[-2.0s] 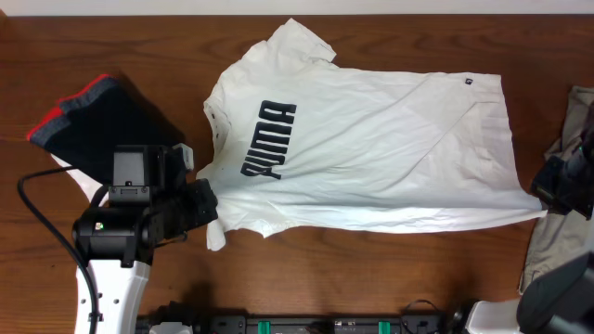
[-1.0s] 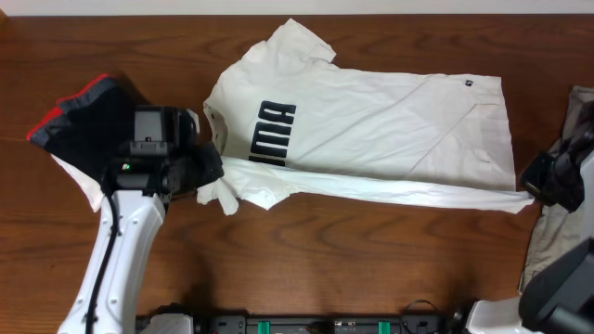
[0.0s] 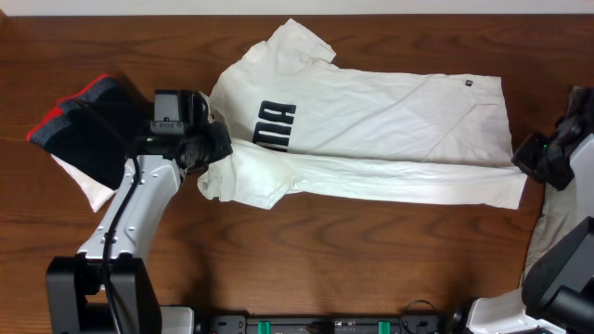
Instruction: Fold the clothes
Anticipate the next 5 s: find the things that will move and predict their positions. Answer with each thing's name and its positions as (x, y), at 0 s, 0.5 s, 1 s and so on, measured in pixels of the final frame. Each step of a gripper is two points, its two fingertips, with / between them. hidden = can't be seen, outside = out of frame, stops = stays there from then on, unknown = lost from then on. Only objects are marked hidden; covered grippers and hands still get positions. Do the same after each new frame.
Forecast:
robot's left gripper: (225, 140)/(226, 139) (225, 133)/(226, 133) (221, 137)/(234, 132) (219, 149)/(236, 142) (219, 162)/(236, 156) (209, 166)/(225, 161) (207, 174)/(222, 170) (208, 148)/(227, 143) (236, 173)/(253, 170) (258, 164)/(259, 164) (266, 126)/(268, 126)
robot's right gripper: (526, 168)/(526, 168) (519, 163)/(520, 164) (505, 164)/(518, 173) (500, 164)/(517, 176) (499, 155)/(517, 167) (480, 171)/(497, 182) (484, 177)/(499, 186) stops

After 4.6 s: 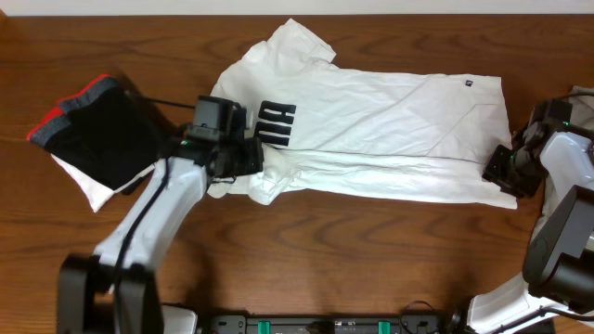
white Puma T-shirt: (349, 130) (351, 129) (351, 129) (351, 129) (351, 129) (343, 132) (335, 136) (332, 137) (332, 138) (338, 143) (343, 147)
robot's left gripper: (263, 154)/(264, 154) (267, 124)/(269, 124) (260, 111)/(265, 110) (238, 122)/(248, 118) (230, 167)/(241, 163) (208, 182)/(218, 178) (209, 192)/(213, 191) (220, 194)/(221, 193) (220, 197)/(221, 197) (217, 203)/(221, 201) (216, 205)/(222, 204)
robot's right gripper: (485, 178)/(500, 187) (485, 178)/(500, 187) (485, 179)/(500, 188) (484, 179)/(499, 188) (484, 180)/(499, 188) (484, 180)/(499, 189) (484, 180)/(499, 189) (487, 181)/(496, 187) (482, 185)/(492, 190) (500, 190)/(503, 192) (511, 196)/(513, 198)

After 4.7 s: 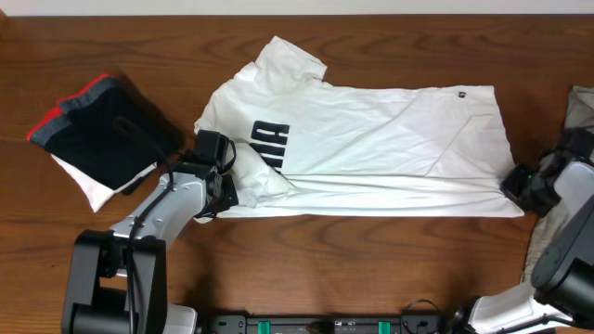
robot's left gripper: (216, 203)/(222, 202) (214, 209)/(220, 208) (209, 192)/(215, 191) (196, 194)/(207, 192) (200, 204)/(212, 202) (205, 220)/(216, 217) (202, 212)/(203, 212) (183, 190)/(187, 189) (179, 180)/(187, 179) (186, 189)/(194, 188) (182, 182)/(193, 181)

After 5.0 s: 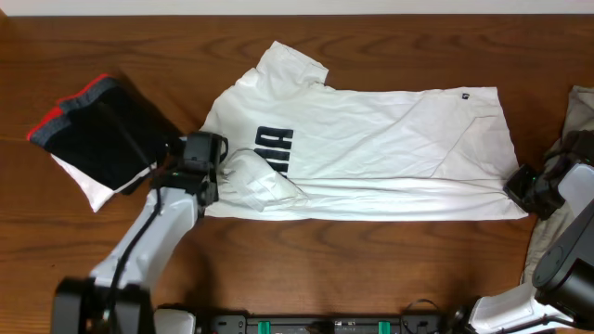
white Puma T-shirt: (345, 150) (344, 156) (342, 161) (342, 164) stops
robot's left gripper: (182, 182)/(193, 181) (216, 179)/(224, 178) (217, 196)/(225, 195) (215, 203)/(223, 203) (203, 151)/(225, 149) (207, 110)/(237, 109) (221, 88)/(250, 91) (225, 87)/(253, 91) (238, 89)/(251, 93) (244, 90)/(245, 90) (251, 83)/(252, 83)
robot's right gripper: (514, 198)/(515, 199) (513, 198)/(515, 199) (512, 206)/(516, 209) (509, 215)/(514, 220) (543, 165)/(558, 181) (494, 132)/(524, 148) (477, 135)/(516, 153) (477, 140)/(514, 157) (484, 145)/(508, 155) (498, 118)/(519, 126) (478, 113)/(498, 122)

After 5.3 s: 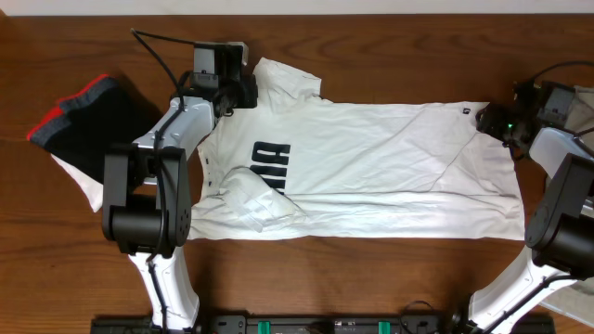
white Puma T-shirt: (343, 166) (343, 166) (343, 166) (343, 166) (343, 166) (344, 166) (346, 169) (352, 180) (359, 190) (360, 196) (360, 198)
robot's left gripper: (252, 84)/(252, 84) (252, 84)/(252, 84) (252, 84)/(252, 84) (251, 84)/(252, 84) (251, 84)/(252, 84) (251, 84)/(252, 84) (247, 93)/(248, 93) (224, 105)/(225, 105) (224, 148)/(225, 148) (224, 167)/(225, 166) (224, 185)/(225, 184)
robot's right gripper: (478, 114)/(498, 123) (480, 121)/(500, 130) (480, 120)/(498, 128) (480, 118)/(495, 124) (479, 126)/(494, 132) (490, 126)/(490, 126) (513, 110)/(513, 110) (527, 147)/(527, 147) (538, 175)/(538, 175) (538, 193)/(538, 193) (534, 189)/(549, 200)

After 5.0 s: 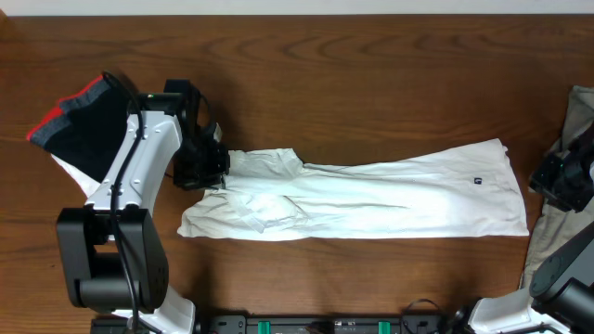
robot's right gripper: (534, 189)/(549, 200) (524, 173)/(536, 183) (499, 168)/(510, 175) (496, 169)/(507, 177) (496, 173)/(500, 175) (497, 179)/(502, 182) (506, 177)/(506, 177) (512, 172)/(512, 172) (532, 198)/(532, 198) stops

